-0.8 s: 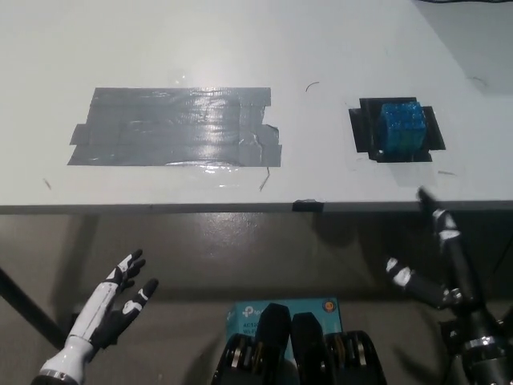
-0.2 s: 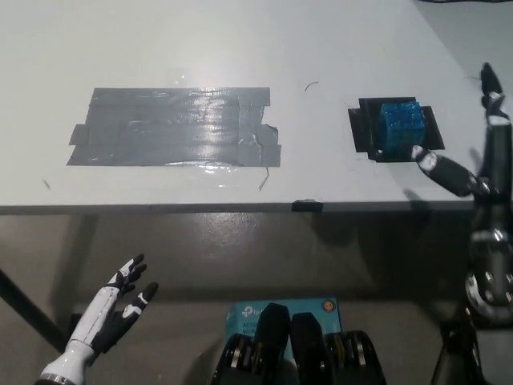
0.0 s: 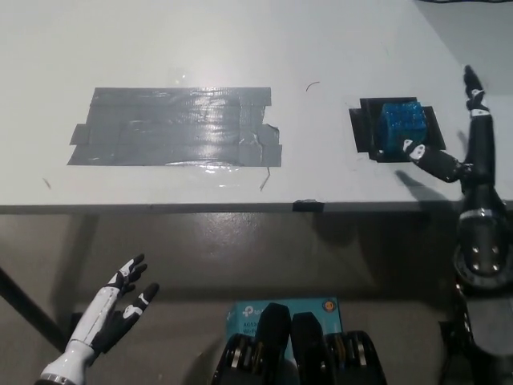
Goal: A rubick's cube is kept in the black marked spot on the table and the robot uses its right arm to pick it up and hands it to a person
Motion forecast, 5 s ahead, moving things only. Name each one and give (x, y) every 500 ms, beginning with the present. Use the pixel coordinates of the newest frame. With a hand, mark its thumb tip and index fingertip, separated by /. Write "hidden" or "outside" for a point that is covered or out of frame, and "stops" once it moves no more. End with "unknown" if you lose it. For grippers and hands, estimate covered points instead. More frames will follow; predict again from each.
blue cube: (402, 128) (402, 128) (402, 127) (399, 124) (400, 116) (401, 112) (396, 79) (366, 18) (315, 26) (301, 22) (301, 7)
left robot hand: (157, 285)/(143, 255) (158, 281)/(144, 251) (159, 273)/(145, 243) (159, 270)/(146, 240) (159, 265)/(147, 235) (159, 261)/(147, 230) (160, 262)/(147, 231) (161, 258)/(148, 226) (162, 253)/(149, 222) (163, 250)/(150, 219) (164, 247)/(152, 216)
right robot hand: (404, 143)/(468, 67) (381, 150)/(431, 93) (377, 138)/(427, 82) (374, 135)/(420, 83) (382, 113)/(408, 86) (385, 104)/(409, 84) (383, 73)/(412, 45) (349, 16)/(395, 8) (297, 27)/(328, 1) (284, 44)/(315, 7) (289, 48)/(330, 13)
human hand: outside outside outside outside outside outside (283, 72)/(305, 123) (270, 75)/(296, 133) (268, 61)/(290, 104) (273, 45)/(291, 66) (277, 33)/(293, 36)

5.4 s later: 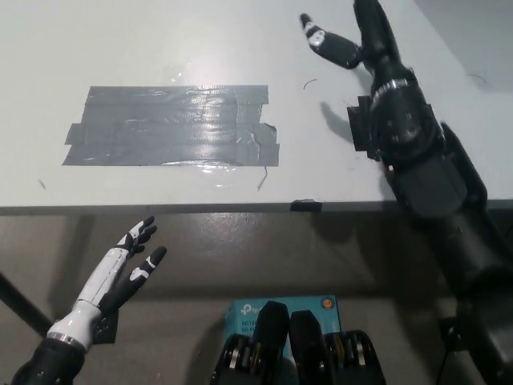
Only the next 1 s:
right robot hand: (304, 15)/(353, 0) (354, 96)/(396, 36) (409, 165)/(454, 105)

